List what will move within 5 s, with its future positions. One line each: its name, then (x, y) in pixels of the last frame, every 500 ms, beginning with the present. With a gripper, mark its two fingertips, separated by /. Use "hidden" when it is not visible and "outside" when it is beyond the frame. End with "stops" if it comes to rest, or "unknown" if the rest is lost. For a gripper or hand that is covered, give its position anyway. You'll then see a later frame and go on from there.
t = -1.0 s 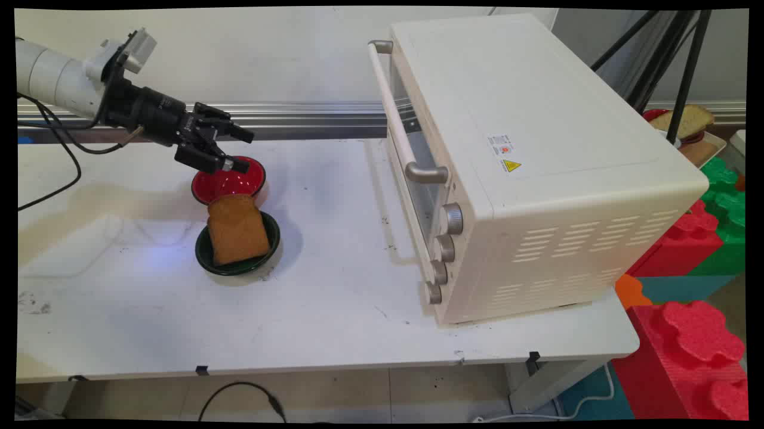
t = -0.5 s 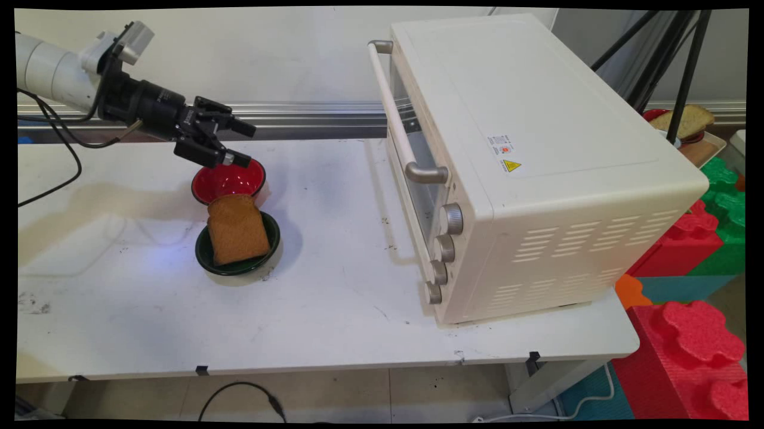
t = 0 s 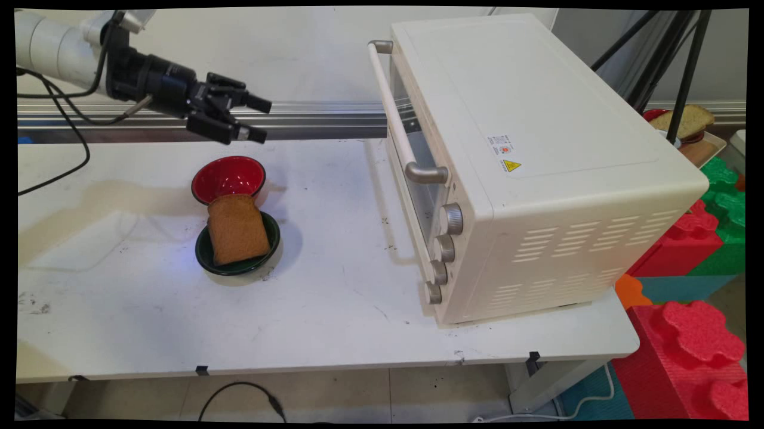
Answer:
glass oven door with handle: (411, 149) (411, 149) (411, 149) (411, 149) (411, 149) (411, 149) (405, 151) (395, 154) (385, 160) (367, 169) (351, 180)
black robot gripper: (265, 137)/(270, 107) (298, 106)/(301, 79) (334, 82)/(334, 56) (366, 74)/(363, 51) (388, 74)/(381, 60) (397, 83)/(387, 78) (395, 94)/(384, 94) (383, 105)/(372, 106) (364, 118)/(353, 120) (335, 140)/(325, 141) (309, 160)/(300, 161)

